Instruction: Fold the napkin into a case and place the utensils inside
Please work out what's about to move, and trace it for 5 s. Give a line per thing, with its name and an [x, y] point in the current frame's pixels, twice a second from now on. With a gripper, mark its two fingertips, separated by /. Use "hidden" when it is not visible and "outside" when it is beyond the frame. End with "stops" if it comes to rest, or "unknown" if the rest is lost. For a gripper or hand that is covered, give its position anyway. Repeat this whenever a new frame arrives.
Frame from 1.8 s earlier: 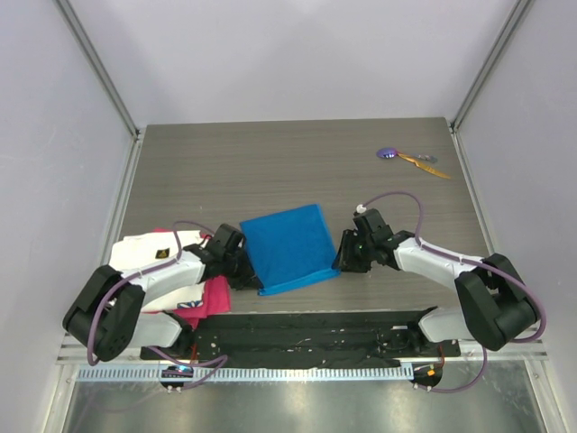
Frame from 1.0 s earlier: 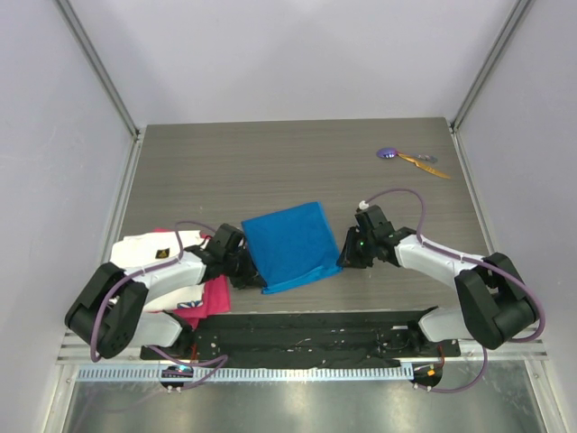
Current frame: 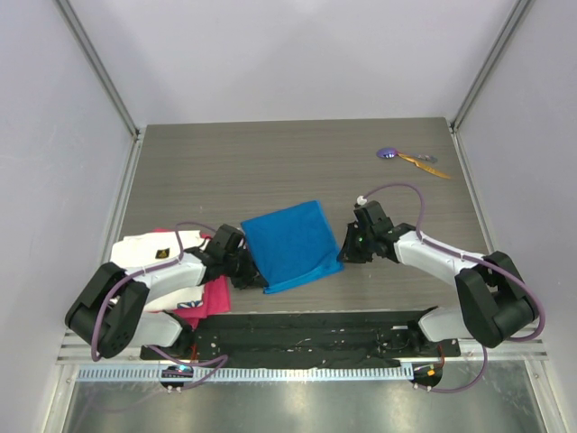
robot's left gripper: [266, 284]/[266, 284] [266, 284]/[266, 284] [267, 284]/[267, 284] [266, 285]/[267, 285] [266, 286]/[266, 285] [256, 289]/[264, 284] [250, 258]/[256, 254] [249, 227]/[258, 222] [248, 227]/[257, 223] [250, 222]/[251, 221] [248, 223]/[248, 223]
robot's right gripper: [339, 259]/[340, 259] [321, 244]/[321, 244] [282, 225]/[282, 225] [265, 223]/[265, 223] [258, 224]/[258, 224] [252, 227]/[257, 228] [275, 202]/[285, 203] [298, 211]/[301, 212] stops

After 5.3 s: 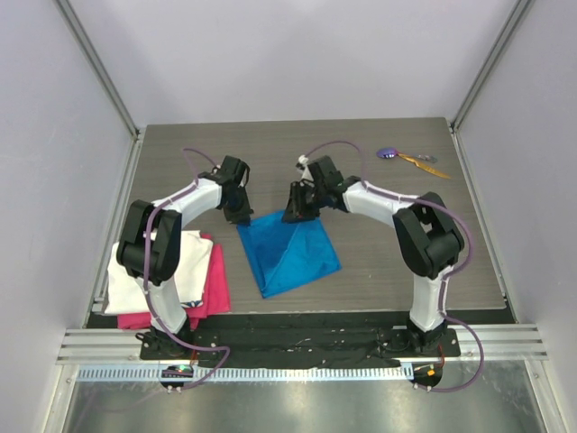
robot's left gripper: [248, 223]/[248, 223] [245, 224]/[245, 224] [243, 225]/[243, 225] [241, 224]/[241, 224] [240, 224]/[240, 224] [240, 224]/[240, 224] [239, 223]/[239, 223] [239, 224]/[240, 224] [227, 224]/[241, 216] [232, 243]/[245, 234] [233, 246]/[246, 238]
robot's right gripper: [282, 222]/[288, 222] [267, 277]/[271, 277] [261, 276]/[266, 276] [262, 282]/[268, 281] [254, 282]/[263, 276] [259, 284]/[270, 276] [259, 282]/[271, 273] [259, 286]/[268, 279] [264, 281]/[265, 280] stops

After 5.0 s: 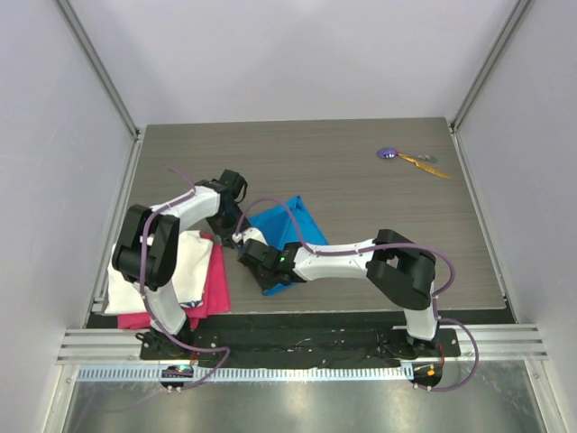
blue cloth napkin: [284, 245] [284, 244] [240, 234] [228, 227] [263, 223] [280, 225] [264, 236] [284, 246] [296, 248] [298, 247] [304, 245]
robot's left gripper: [233, 246]/[246, 238] [242, 236]/[242, 236] [216, 200]/[216, 200] [245, 192]/[245, 192] [315, 203]/[315, 203] [267, 161]/[267, 161] [262, 176]/[262, 176] [324, 219]/[324, 218] [310, 194]/[334, 187] [282, 246]/[295, 244] [288, 248]/[295, 246]
robot's right gripper: [264, 281]/[264, 281] [264, 280]/[264, 279] [222, 255]/[222, 255] [245, 250]/[245, 250] [313, 253]/[313, 253] [271, 226]/[271, 226] [262, 240]/[262, 240] [321, 266]/[321, 266] [334, 274]/[349, 279] [334, 243]/[346, 247] [348, 227]/[352, 228]

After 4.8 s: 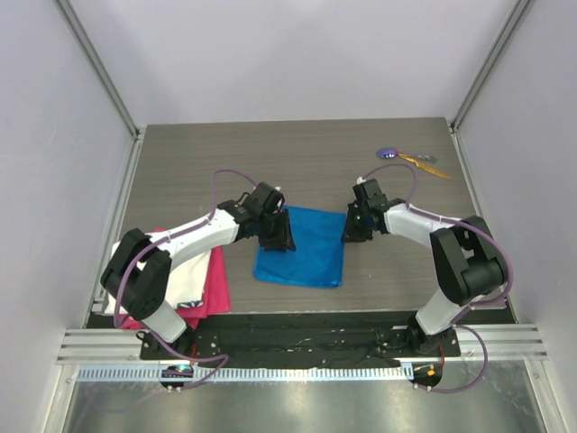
blue cloth napkin: [300, 246] [312, 243] [317, 242] [322, 243] [322, 243] [322, 243] [320, 243] [319, 244] stops
robot's left gripper: [286, 249]/[295, 248] [290, 246]/[295, 245] [283, 254]/[290, 252] [238, 227]/[246, 219] [239, 229]/[247, 221] [241, 230]/[249, 222] [240, 230]/[248, 222] [242, 239]/[254, 227] [259, 240]/[276, 225] [269, 235]/[280, 224] [271, 229]/[272, 228]
robot's right gripper: [344, 239]/[346, 239] [336, 226]/[347, 226] [351, 257]/[355, 257] [301, 250]/[317, 245] [284, 274]/[299, 266] [285, 279]/[296, 273] [287, 279]/[292, 276] [290, 278]/[292, 277] [298, 273]/[299, 273] [299, 269]/[300, 269] [299, 277]/[300, 277]

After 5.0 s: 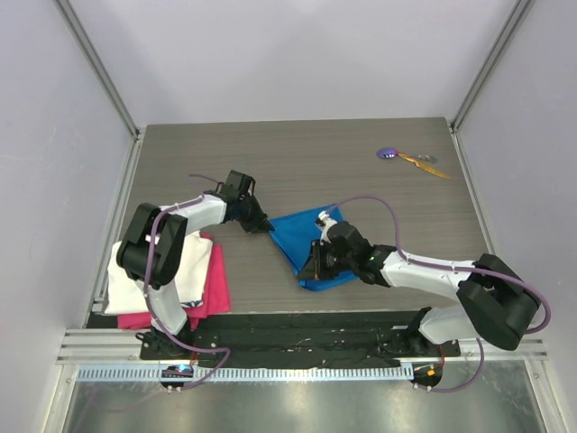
blue cloth napkin: [316, 246] [309, 247] [303, 248] [299, 250] [284, 256] [287, 258] [294, 259] [292, 258] [294, 259] [302, 265] [307, 261]
robot's left gripper: [271, 229]/[272, 228] [250, 227]/[250, 227] [263, 226]/[264, 225] [262, 221]/[263, 221] [247, 222]/[247, 222] [264, 228]/[264, 228] [270, 229]/[270, 229] [260, 221]/[261, 221] [275, 224]/[276, 224] [282, 232]/[282, 232] [289, 226]/[290, 226]
robot's right gripper: [299, 277]/[300, 277] [276, 289]/[277, 289] [289, 287]/[290, 287] [282, 286]/[283, 286] [262, 288]/[263, 289] [280, 292]/[281, 292] [283, 293]/[284, 294] [274, 291]/[274, 292] [282, 295]/[283, 295] [294, 298]/[295, 299] [301, 282]/[311, 283]

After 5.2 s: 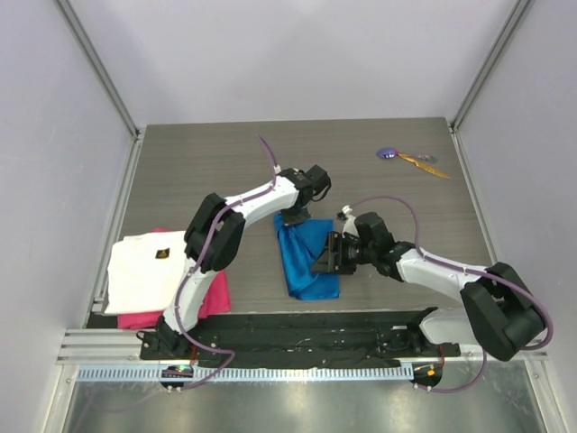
robot's left gripper: [290, 225]/[291, 225] [294, 226]/[294, 226] [301, 228]/[301, 228] [300, 232]/[309, 231] [295, 231]/[310, 228] [295, 233]/[295, 233] [299, 234]/[299, 234] [309, 234]/[309, 234] [299, 238]/[309, 237] [306, 281]/[317, 284] [299, 281]/[307, 283]
robot's right gripper: [310, 270]/[321, 272] [320, 261]/[329, 264] [316, 253]/[318, 254] [311, 245]/[313, 246] [312, 244]/[314, 245] [312, 244]/[313, 244] [312, 243]/[313, 243] [312, 243]/[313, 243] [312, 243]/[313, 243] [321, 238]/[323, 239] [326, 259]/[326, 259]

